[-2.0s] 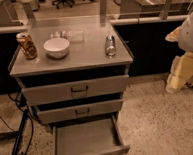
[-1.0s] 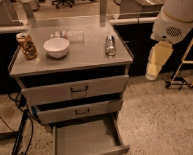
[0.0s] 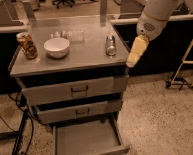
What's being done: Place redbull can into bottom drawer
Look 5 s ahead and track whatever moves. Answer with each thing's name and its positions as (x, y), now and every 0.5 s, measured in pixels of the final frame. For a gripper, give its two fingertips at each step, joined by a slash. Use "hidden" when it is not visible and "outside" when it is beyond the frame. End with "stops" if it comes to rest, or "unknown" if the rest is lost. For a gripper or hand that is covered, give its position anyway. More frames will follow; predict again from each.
robot gripper with yellow fingers: (130, 66)/(136, 51) (127, 61)/(135, 48) (123, 57)/(134, 45) (117, 49)/(129, 38) (110, 41)/(124, 32) (104, 38)/(118, 29) (97, 35)/(112, 27) (94, 40)/(112, 31) (94, 44)/(114, 34) (95, 48)/(116, 38) (98, 50)/(116, 41)

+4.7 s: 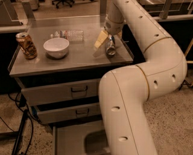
silver and blue Red Bull can: (110, 45) (109, 46) (108, 46) (107, 46) (106, 42) (107, 38) (107, 33) (106, 34) (111, 32) (114, 32) (113, 37)
robot gripper with yellow fingers: (95, 49)/(117, 39) (99, 51)/(115, 42) (103, 52)/(114, 45) (103, 52)/(111, 45) (104, 49)/(111, 42) (105, 45)/(111, 38) (106, 41)/(111, 34) (105, 41)/(111, 34) (109, 40)/(114, 33) (112, 41)/(118, 34) (111, 46)/(117, 38)

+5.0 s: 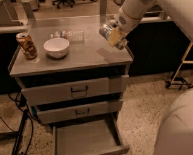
silver and blue Red Bull can: (113, 37) (113, 48) (114, 58) (113, 70) (109, 82) (106, 92) (104, 97) (98, 111) (96, 118) (93, 125) (90, 132)
robot gripper with yellow fingers: (111, 46)/(117, 38) (111, 57)/(117, 49) (111, 68)/(117, 60) (110, 79)/(116, 71) (107, 92)/(113, 84) (103, 101)/(110, 94) (101, 105)/(108, 98) (95, 119)/(102, 112) (92, 125)/(99, 119) (90, 131)/(97, 126) (86, 138)/(94, 134)

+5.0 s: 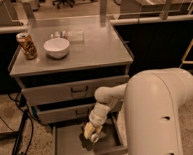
silver and blue Red Bull can: (90, 132) (89, 136) (90, 139) (91, 142) (92, 143) (90, 144) (89, 143) (88, 142) (85, 141) (86, 142) (88, 142)
robot gripper with yellow fingers: (86, 138)/(94, 134) (86, 142)/(93, 137) (86, 144)/(94, 140) (87, 145)/(96, 144) (88, 146)/(96, 145) (86, 145)/(94, 146) (84, 144)/(93, 146) (83, 143)/(92, 146) (80, 142)/(89, 145) (81, 142)/(90, 146) (83, 142)/(90, 146)

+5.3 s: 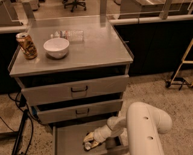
silver and blue Red Bull can: (88, 143) (88, 143) (86, 144) (85, 143) (85, 143) (84, 142) (84, 139) (83, 139) (82, 139) (81, 140) (82, 141)
robot gripper with yellow fingers: (84, 141)/(91, 147) (83, 142)/(90, 148) (82, 142)/(89, 148) (81, 141)/(88, 148) (80, 140)/(87, 147) (80, 139)/(86, 146) (80, 137)/(87, 144) (79, 137)/(85, 144) (78, 136)/(84, 143) (77, 137)/(83, 144) (78, 139)/(84, 146)

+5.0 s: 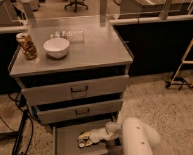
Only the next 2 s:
silver and blue Red Bull can: (82, 141) (82, 142) (82, 142) (81, 143) (79, 143)
robot gripper with yellow fingers: (78, 139)/(84, 146) (78, 139)/(84, 146) (78, 139)/(84, 147) (78, 137)/(85, 148) (78, 130)/(87, 152)

